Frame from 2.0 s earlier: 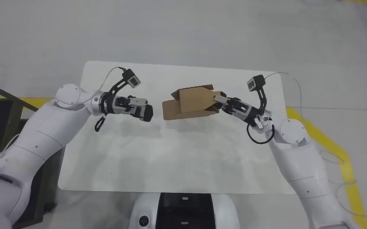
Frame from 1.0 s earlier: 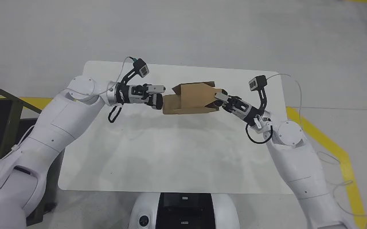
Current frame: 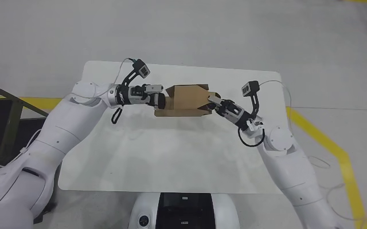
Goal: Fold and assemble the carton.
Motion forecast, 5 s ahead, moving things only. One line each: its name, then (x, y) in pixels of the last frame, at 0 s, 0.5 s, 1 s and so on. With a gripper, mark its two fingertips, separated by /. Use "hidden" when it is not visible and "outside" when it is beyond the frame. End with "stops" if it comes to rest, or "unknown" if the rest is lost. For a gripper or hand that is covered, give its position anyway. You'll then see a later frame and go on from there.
brown cardboard carton: (186, 101) (182, 101) (178, 102) (176, 100) (175, 100) (171, 98) (167, 95) (167, 96) (173, 98) (173, 100) (175, 102)
robot's left gripper: (169, 101)/(160, 87) (172, 103)/(159, 88) (173, 101)/(155, 84) (176, 96)/(166, 86) (177, 94)/(174, 90) (173, 90)/(173, 90) (163, 88)/(163, 88) (164, 88)/(164, 87) (170, 91)/(170, 91) (172, 93)/(172, 93) (174, 94)/(174, 94)
robot's right gripper: (207, 96)/(207, 96) (201, 98)/(201, 99) (200, 97)/(200, 97) (200, 97)/(200, 97) (200, 96)/(200, 96) (206, 92)/(201, 98) (218, 92)/(205, 103) (199, 99)/(198, 100) (192, 101)/(192, 101) (188, 105)/(188, 106) (184, 108)/(184, 108)

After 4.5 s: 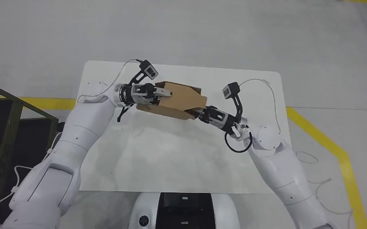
brown cardboard carton: (173, 100) (175, 102) (174, 101) (167, 96) (167, 95) (171, 98) (171, 100) (169, 101) (166, 101) (162, 97) (161, 94)
robot's left gripper: (172, 93)/(172, 93) (174, 94)/(174, 94) (173, 93)/(173, 93) (165, 87)/(164, 87) (168, 88)/(168, 88) (174, 91)/(173, 91) (176, 93)/(176, 93) (178, 95)/(177, 95) (176, 94)/(176, 94) (168, 88)/(168, 87) (168, 84)/(167, 84)
robot's right gripper: (188, 105)/(188, 106) (184, 108)/(184, 108) (185, 107)/(185, 107) (194, 103)/(194, 103) (188, 106)/(188, 106) (184, 106)/(184, 106) (186, 103)/(186, 103) (181, 108)/(181, 108) (183, 106)/(183, 106) (192, 104)/(191, 104) (189, 107)/(188, 108)

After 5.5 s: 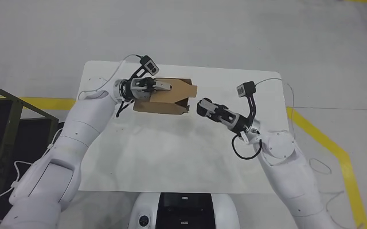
brown cardboard carton: (165, 96) (169, 98) (169, 100) (170, 100) (169, 104) (169, 105) (168, 104) (166, 101) (167, 97) (167, 93) (168, 90)
robot's left gripper: (172, 87)/(172, 86) (175, 88)/(175, 87) (178, 89)/(177, 88) (180, 92)/(180, 91) (181, 97)/(181, 96) (180, 100)/(180, 100) (180, 99)/(180, 99) (175, 93)/(174, 93) (169, 83)/(169, 83) (176, 84)/(176, 84) (178, 87)/(178, 87)
robot's right gripper: (200, 102)/(197, 104) (193, 101)/(191, 106) (185, 104)/(184, 109) (185, 103)/(185, 107) (180, 109)/(180, 110) (181, 110)/(181, 110) (181, 110)/(181, 110) (195, 99)/(193, 107) (198, 110)/(190, 111) (179, 113)/(179, 113) (186, 101)/(186, 101)

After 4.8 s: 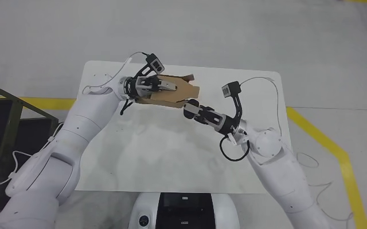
brown cardboard carton: (167, 91) (168, 90) (169, 93) (169, 96) (170, 98) (171, 101) (169, 98) (166, 93) (163, 89) (167, 88) (168, 88)
robot's left gripper: (178, 87)/(177, 87) (178, 88)/(178, 87) (181, 92)/(181, 92) (182, 94)/(182, 94) (183, 95)/(183, 95) (184, 96)/(184, 96) (180, 92)/(180, 91) (173, 89)/(173, 89) (172, 78)/(172, 78) (180, 78)/(180, 78) (182, 78)/(182, 78)
robot's right gripper: (183, 105)/(183, 105) (187, 98)/(187, 98) (182, 102)/(182, 102) (179, 109)/(179, 109) (176, 110)/(176, 110) (174, 111)/(174, 111) (186, 102)/(186, 102) (194, 102)/(192, 99) (184, 121)/(187, 100) (176, 111)/(186, 90) (170, 108)/(178, 93)

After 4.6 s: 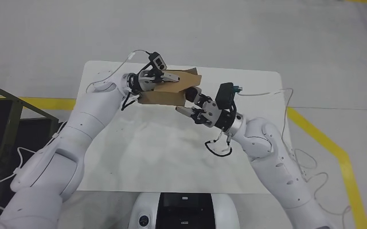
brown cardboard carton: (168, 88) (168, 88) (168, 89) (167, 92) (166, 100) (165, 107) (166, 112) (165, 113) (165, 114) (165, 112) (166, 111)
robot's left gripper: (180, 78)/(180, 78) (182, 78)/(182, 77) (182, 79)/(182, 79) (178, 79)/(178, 78) (176, 82)/(176, 82) (179, 97)/(178, 97) (179, 103)/(179, 103) (181, 103)/(181, 102) (182, 104)/(182, 104) (183, 105)/(183, 104) (184, 106)/(184, 106)
robot's right gripper: (175, 111)/(186, 90) (169, 108)/(177, 93) (173, 100)/(173, 99) (174, 111)/(190, 86) (191, 105)/(207, 82) (203, 98)/(218, 81) (195, 106)/(209, 86) (190, 113)/(203, 91) (188, 116)/(200, 92) (182, 119)/(193, 96) (183, 105)/(184, 105)

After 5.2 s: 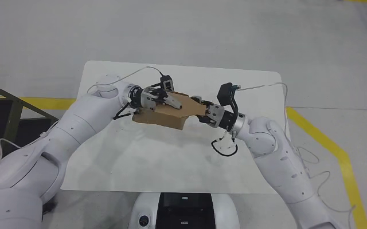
brown cardboard carton: (167, 110) (162, 105) (157, 100) (162, 96) stops
robot's left gripper: (183, 106)/(183, 106) (177, 103)/(177, 103) (173, 100)/(173, 100) (177, 100)/(177, 100) (180, 103)/(180, 103) (183, 102)/(183, 102) (180, 97)/(180, 96) (182, 98)/(182, 98) (186, 100)/(186, 100) stops
robot's right gripper: (184, 105)/(185, 103) (193, 112)/(206, 91) (199, 107)/(206, 95) (195, 102)/(195, 102) (189, 102)/(194, 101) (187, 101)/(195, 101) (197, 94)/(201, 94) (196, 95)/(196, 95) (192, 97)/(192, 97) (188, 97)/(190, 97) (188, 96)/(190, 99)

